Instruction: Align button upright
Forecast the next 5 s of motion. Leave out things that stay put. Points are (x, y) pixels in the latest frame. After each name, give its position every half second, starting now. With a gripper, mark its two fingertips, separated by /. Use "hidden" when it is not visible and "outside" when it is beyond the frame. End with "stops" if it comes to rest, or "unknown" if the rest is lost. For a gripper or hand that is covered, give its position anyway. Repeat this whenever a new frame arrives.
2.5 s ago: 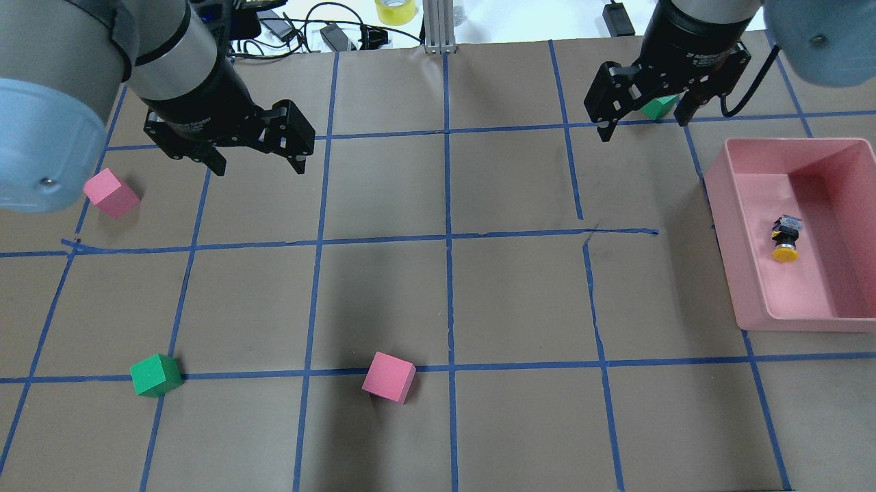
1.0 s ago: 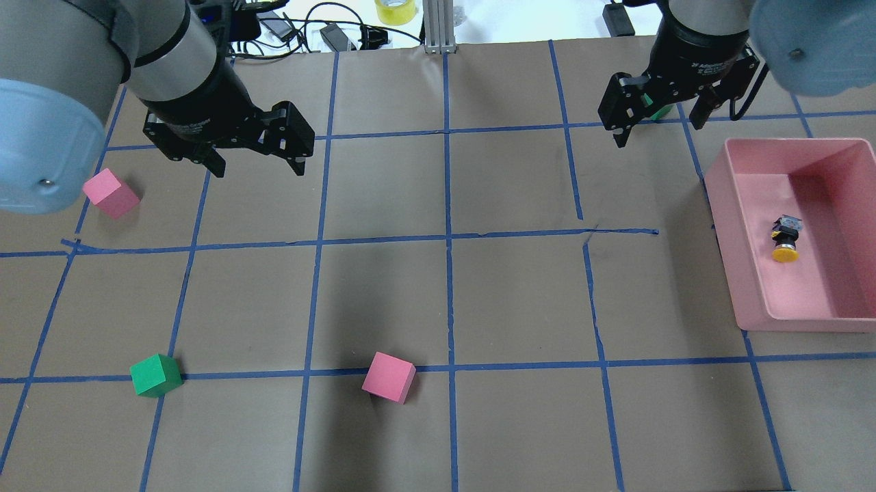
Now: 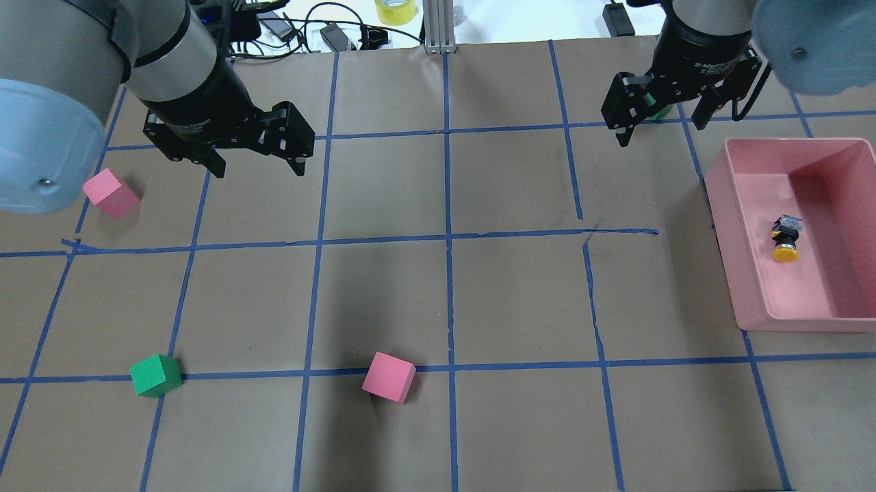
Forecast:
yellow-capped black push button: (786, 238) (786, 238) (786, 238) (786, 238) (786, 238) (786, 238) (786, 238) (786, 238) (791, 240) (800, 238) (822, 219)
robot's left gripper: (226, 172)/(299, 169) (226, 172)/(299, 169) (227, 172)/(300, 169) (227, 178)/(300, 177) (227, 183)/(300, 182) (227, 183)/(300, 183) (228, 184)/(300, 183) stops
robot's right gripper: (623, 140)/(693, 125) (616, 137)/(688, 129) (629, 129)/(700, 128) (718, 120)/(784, 130) (755, 169)/(815, 176) (774, 202)/(830, 207) (771, 212)/(825, 215) (771, 222)/(823, 222) (772, 232)/(822, 232) (781, 237)/(806, 237) (798, 222)/(824, 222)

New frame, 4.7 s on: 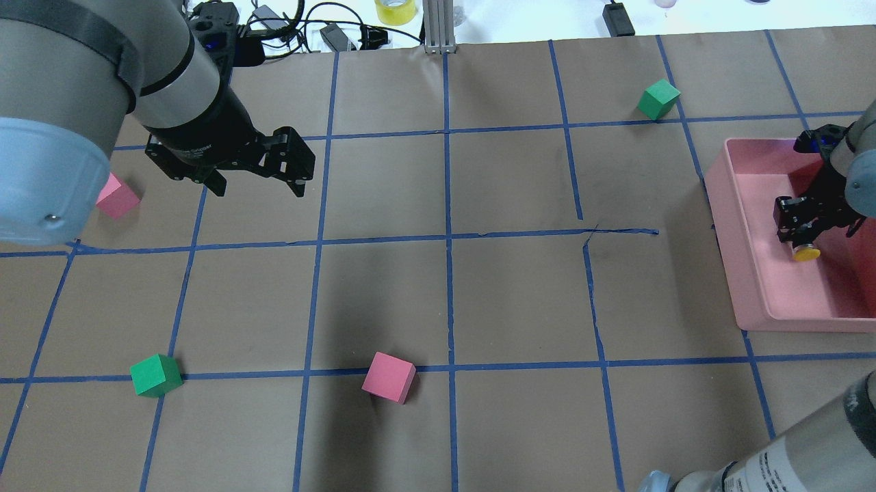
yellow-capped black push button: (803, 236) (831, 210) (828, 161) (710, 134) (577, 141) (499, 158) (454, 173) (433, 184) stops
robot's left gripper: (227, 190)/(299, 190) (227, 190)/(299, 190) (227, 190)/(299, 189) (227, 189)/(299, 189) (227, 189)/(299, 189) (226, 185)/(299, 185) (231, 175)/(302, 174) (247, 186)/(314, 184) (254, 193)/(320, 187) (283, 205)/(344, 200) (322, 201)/(376, 197)
robot's right gripper: (784, 235)/(809, 235) (805, 209)/(832, 209) (805, 156)/(832, 155) (692, 131)/(719, 129) (552, 137)/(577, 137) (485, 154)/(508, 157) (434, 168)/(455, 172) (423, 180)/(444, 184) (413, 165)/(459, 173) (455, 146)/(506, 155) (524, 136)/(584, 152)

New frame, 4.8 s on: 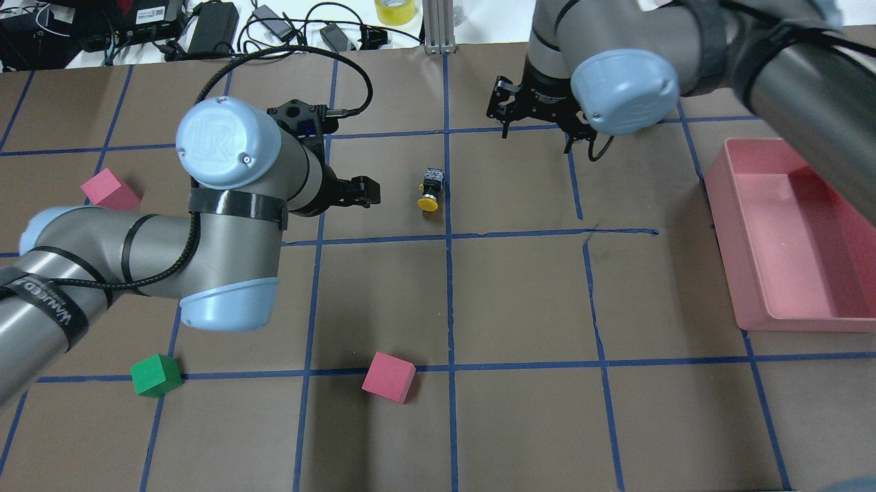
yellow-capped black push button: (431, 190) (431, 190) (431, 190) (431, 190) (431, 190) (429, 180) (424, 164) (414, 157) (423, 180) (447, 198) (461, 204)
robot's left gripper: (308, 204)/(364, 200) (346, 198)/(397, 195) (376, 199)/(424, 199) (397, 200)/(442, 203) (409, 199)/(450, 203) (418, 195)/(446, 199) (421, 179)/(440, 180) (405, 163)/(425, 161) (416, 191)/(434, 182) (451, 214)/(465, 198) (472, 215)/(479, 195)
robot's right gripper: (507, 134)/(563, 148) (531, 136)/(594, 155) (529, 128)/(591, 148) (535, 128)/(598, 136) (554, 135)/(619, 141) (553, 145)/(617, 149) (555, 149)/(620, 152) (556, 155)/(621, 159) (560, 161)/(627, 165) (581, 170)/(655, 172) (586, 172)/(661, 172)

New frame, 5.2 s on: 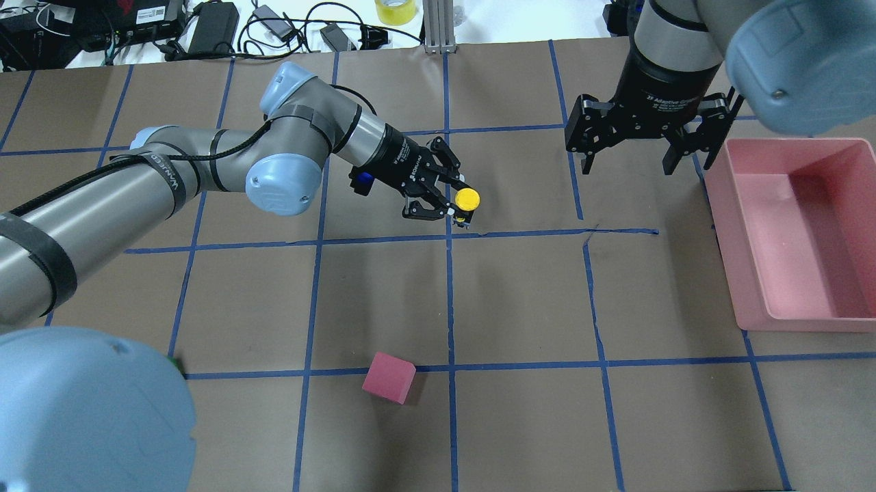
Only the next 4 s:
yellow-capped black push button: (464, 205) (461, 220) (457, 223) (456, 225) (453, 227) stops
robot's left gripper: (466, 215)/(471, 196) (461, 229)/(466, 212) (458, 231)/(462, 216) (457, 234)/(462, 219) (450, 234)/(458, 209) (399, 218)/(414, 178) (365, 199)/(402, 165) (313, 170)/(370, 167) (265, 153)/(330, 163)

